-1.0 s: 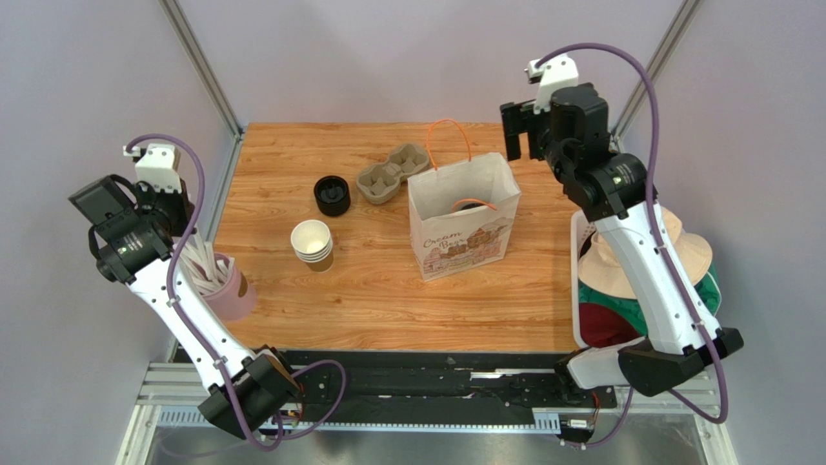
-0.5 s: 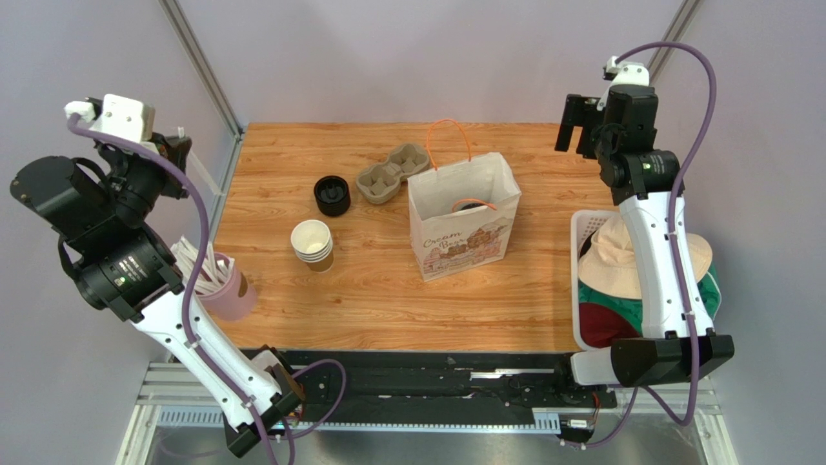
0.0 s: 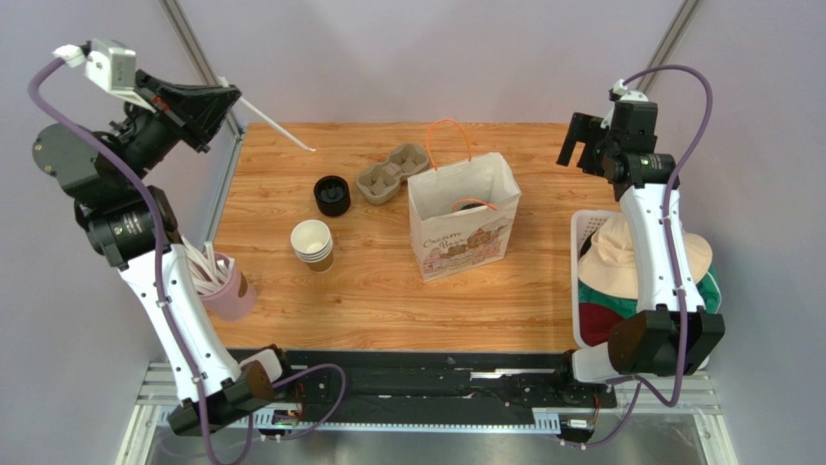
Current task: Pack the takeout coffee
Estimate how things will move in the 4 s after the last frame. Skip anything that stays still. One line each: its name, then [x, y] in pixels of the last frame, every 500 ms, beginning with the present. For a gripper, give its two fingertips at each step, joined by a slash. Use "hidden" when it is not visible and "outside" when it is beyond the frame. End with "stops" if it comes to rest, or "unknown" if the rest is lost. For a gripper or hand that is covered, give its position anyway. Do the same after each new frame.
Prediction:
white wrapped straw: [267, 119] [352, 137] [397, 153] [415, 170] hidden hidden hidden hidden hidden
paper bag with orange handles: [462, 214] [462, 214] [462, 214] [462, 214] [462, 214] [458, 215] [445, 221] stops
robot's left gripper: [236, 88]/[236, 88] [348, 103]/[348, 103] [401, 120]/[401, 120] [415, 143]/[415, 143] [420, 151]/[423, 154] [415, 151]/[421, 158] [383, 132]/[394, 143] [319, 124]/[351, 146] [222, 146]/[266, 157]
robot's right gripper: [564, 154]/[604, 165] [549, 163]/[588, 168] [542, 173]/[581, 175] [534, 174]/[573, 175] [525, 196]/[562, 197] [508, 215]/[542, 215] [492, 241]/[525, 234] [535, 180]/[578, 172] [569, 133]/[623, 122]

